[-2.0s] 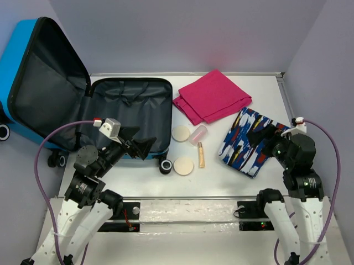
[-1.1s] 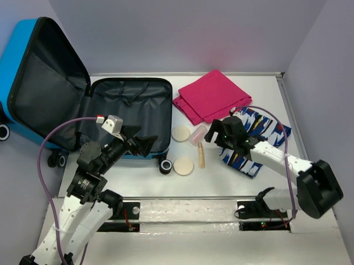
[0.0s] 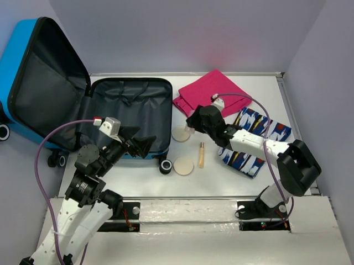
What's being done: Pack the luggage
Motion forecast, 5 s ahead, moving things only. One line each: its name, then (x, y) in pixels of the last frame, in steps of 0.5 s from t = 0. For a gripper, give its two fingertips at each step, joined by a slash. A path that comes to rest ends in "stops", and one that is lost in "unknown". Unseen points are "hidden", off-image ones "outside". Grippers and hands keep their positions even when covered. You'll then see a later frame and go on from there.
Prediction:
translucent pink bottle: (192, 123) (131, 117) (131, 117) (132, 117) (132, 117) (132, 117) (132, 117) hidden hidden (133, 117) (134, 116)
beige cosmetic tube: (201, 155) (201, 155) (201, 155) (201, 155) (201, 155) (190, 143) (156, 117) (132, 130) (128, 132) stops
round beige puff: (184, 166) (184, 166) (184, 166) (184, 166) (184, 166) (184, 166) (184, 166) (185, 163) (190, 150) (121, 127) (121, 127)
robot's left gripper: (140, 127)/(156, 135) (141, 127)/(156, 133) (191, 140)/(204, 146) (197, 151)/(208, 156) (202, 149)/(207, 152) (200, 143)/(202, 144) (145, 110)/(149, 109) (126, 119)/(142, 110) (135, 113)/(153, 112) (124, 118)/(143, 119) (124, 118)/(143, 120)
robot's right gripper: (188, 119)/(196, 122) (151, 104)/(166, 104) (227, 118)/(237, 122) (241, 132)/(251, 136) (238, 136)/(247, 140) (235, 139)/(245, 142) (200, 162)/(209, 161) (186, 166)/(193, 165) (196, 148)/(196, 148) (157, 116)/(171, 114) (182, 130)/(191, 131)

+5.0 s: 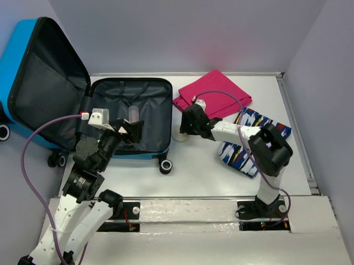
round beige puff: (181, 133) (185, 134) (173, 100) (123, 125) stops
blue patterned folded garment: (253, 142) (253, 142) (253, 142) (253, 142) (253, 142) (253, 142) (253, 142) (246, 145) (227, 149) stops
robot's left gripper: (124, 118)/(143, 120) (125, 119)/(144, 121) (126, 119)/(145, 121) (144, 118)/(160, 122) (205, 140)/(220, 149) (224, 138)/(238, 146) (226, 138)/(239, 145) (231, 142)/(232, 143) (210, 149)/(212, 150) stops
robot's right gripper: (182, 128)/(191, 129) (188, 132)/(188, 132) (178, 99)/(179, 99) (192, 108)/(206, 110) (250, 108)/(264, 116) (248, 114)/(263, 121) (246, 116)/(261, 122) (244, 117)/(259, 123) (248, 136)/(261, 146) (240, 146)/(252, 158) (241, 139)/(246, 147)

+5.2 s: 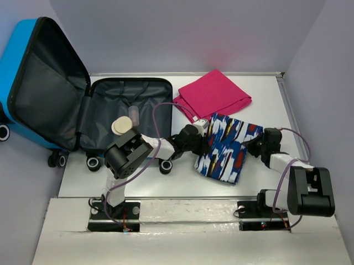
blue patterned folded garment: (227, 149) (228, 143) (219, 130) (181, 121) (138, 115) (124, 113) stops
magenta folded garment: (212, 98) (212, 98) (212, 98) (212, 98) (212, 98) (212, 98) (214, 103) (219, 117) (221, 125) stops
robot's left gripper: (209, 150)/(211, 151) (211, 150)/(213, 150) (204, 134)/(206, 135) (142, 104)/(145, 103) (98, 107)/(114, 96) (106, 102)/(124, 94) (137, 109)/(156, 107) (171, 117)/(189, 120) (198, 109)/(215, 112) (188, 109)/(204, 110) (192, 112)/(207, 113)
robot's right gripper: (242, 143)/(242, 144) (245, 138)/(245, 138) (235, 116)/(236, 117) (174, 89)/(175, 90) (153, 98)/(167, 100) (188, 96)/(198, 98) (191, 105)/(192, 105) (214, 135)/(218, 135) (238, 123)/(253, 130) (231, 137)/(243, 146) (227, 134)/(233, 140)

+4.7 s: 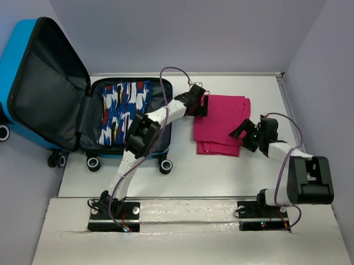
blue hard-shell suitcase: (82, 99) (82, 99) (82, 99) (82, 99) (82, 99) (82, 99) (82, 99) (82, 99) (82, 99) (106, 98) (124, 109)
magenta folded garment: (221, 125) (218, 123) (220, 122) (214, 107) (183, 96) (130, 113) (130, 113) (130, 113) (130, 113) (131, 112) hidden
robot's left gripper: (188, 113)/(204, 115) (195, 111)/(210, 111) (205, 110)/(206, 110) (210, 96)/(211, 96) (151, 63)/(153, 62) (96, 102)/(112, 93) (59, 124)/(79, 109) (46, 144)/(59, 130) (42, 137)/(45, 133) (79, 116)/(79, 115) (143, 126)/(166, 134)
robot's right gripper: (229, 135)/(240, 143) (229, 139)/(230, 140) (229, 138)/(230, 139) (233, 120)/(234, 120) (189, 93)/(190, 93) (145, 120)/(158, 121) (170, 117)/(171, 117) (180, 135)/(183, 133) (196, 141)/(199, 140) (196, 144)/(199, 143) (196, 138)/(200, 137)

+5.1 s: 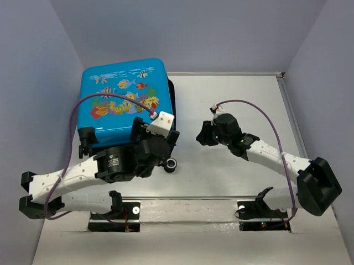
blue hard-shell suitcase: (127, 111) (127, 111) (127, 111) (130, 110) (166, 107) (177, 107) (177, 107) (177, 107) (177, 107) (179, 108) (159, 104)
magenta folded garment: hidden (132, 112) (132, 112) (134, 111) (169, 109) (179, 108) (179, 108) (179, 108) (179, 108) hidden hidden
robot's left gripper: (145, 125)/(167, 133) (89, 82)/(89, 82) (69, 96)/(69, 96) (75, 112)/(75, 112) (126, 114)/(126, 114) (108, 75)/(117, 69) (121, 59)/(134, 52) (134, 62)/(145, 57) (144, 61)/(151, 60) (143, 81)/(149, 80) (135, 100)/(146, 96)
robot's right gripper: (196, 138)/(201, 137) (201, 136)/(201, 136) (201, 139)/(201, 139) (204, 140)/(204, 140) (226, 131)/(226, 131) (238, 134)/(238, 134) (230, 149)/(230, 149) (220, 159)/(220, 159) (219, 143)/(219, 143) (230, 124)/(230, 124) (212, 104)/(212, 104)

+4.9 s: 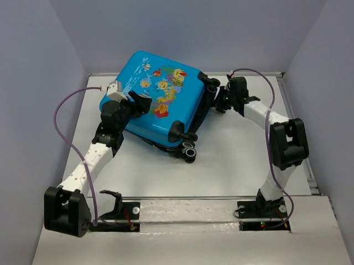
blue hard-shell suitcase: (159, 104) (157, 104) (157, 104) (159, 107) (169, 111) (176, 112) (183, 105) (187, 103) (188, 103) (188, 103) (189, 106)
robot's left gripper: (139, 102)/(150, 99) (104, 73)/(104, 73) (108, 79)/(108, 79) (115, 97)/(115, 97) (123, 122)/(123, 122) (140, 143)/(140, 143) (145, 126)/(146, 126) (122, 80)/(131, 75) (123, 67)/(134, 61) (135, 61)/(144, 57) (149, 86)/(152, 84)
robot's right gripper: (211, 104)/(211, 104) (215, 112)/(215, 112) (203, 125)/(203, 125) (203, 120)/(203, 120) (212, 110)/(212, 110) (196, 76)/(203, 75) (194, 81)/(200, 78) (217, 119)/(222, 119) (245, 116)/(245, 116) (241, 123)/(241, 123) (238, 116)/(238, 116)

